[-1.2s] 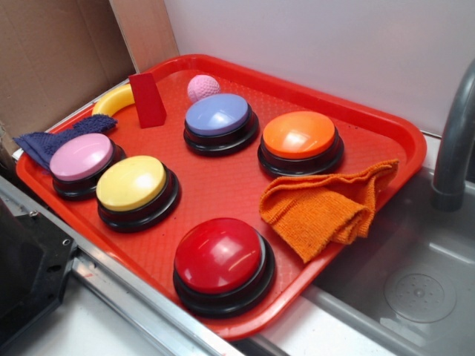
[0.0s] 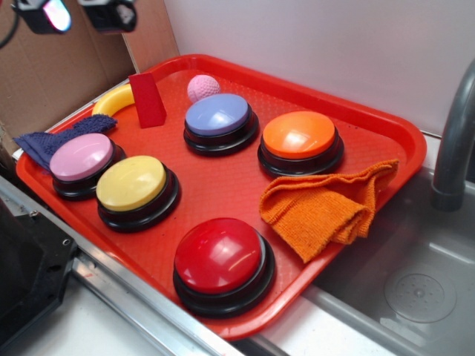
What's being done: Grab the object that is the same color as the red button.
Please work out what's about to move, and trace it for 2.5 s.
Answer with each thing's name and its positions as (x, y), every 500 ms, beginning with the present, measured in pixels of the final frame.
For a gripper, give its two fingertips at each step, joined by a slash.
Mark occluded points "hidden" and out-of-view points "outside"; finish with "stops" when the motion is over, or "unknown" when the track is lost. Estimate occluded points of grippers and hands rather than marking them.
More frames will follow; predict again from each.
red tapered block: (148, 101) (148, 101) (148, 101) (148, 101) (145, 92) (137, 70)
robot's right gripper: (62, 34)/(116, 31) (100, 62)/(150, 53) (113, 84)/(160, 76) (125, 104)/(169, 98) (131, 107)/(163, 102) (126, 77)/(159, 75)

